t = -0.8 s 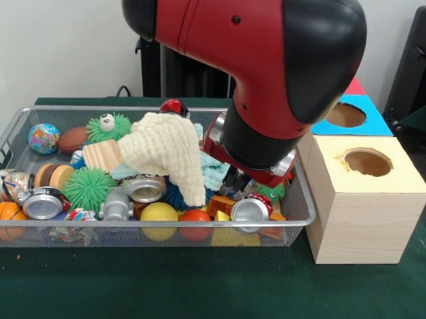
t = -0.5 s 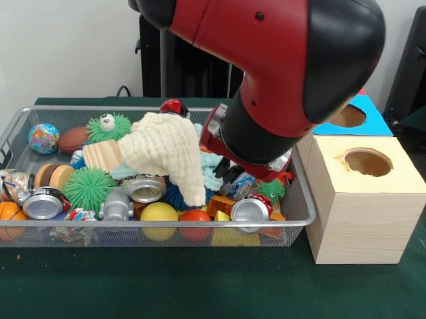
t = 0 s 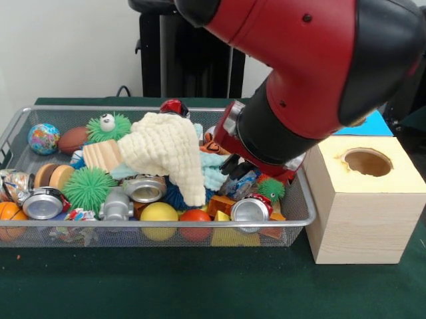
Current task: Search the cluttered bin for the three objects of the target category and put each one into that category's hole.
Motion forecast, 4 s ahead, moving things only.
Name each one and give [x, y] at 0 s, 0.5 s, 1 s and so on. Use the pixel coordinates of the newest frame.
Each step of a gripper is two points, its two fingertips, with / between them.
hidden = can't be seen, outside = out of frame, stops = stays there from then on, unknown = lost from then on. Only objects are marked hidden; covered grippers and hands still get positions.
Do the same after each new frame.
gripper: [225, 175]/[225, 175] [237, 185]/[237, 185] [245, 192]/[239, 189] [256, 199]/[231, 187] [262, 191]/[238, 179] [263, 176]/[239, 165] [258, 179]/[235, 168] [258, 189]/[235, 179] [262, 193]/[239, 183]

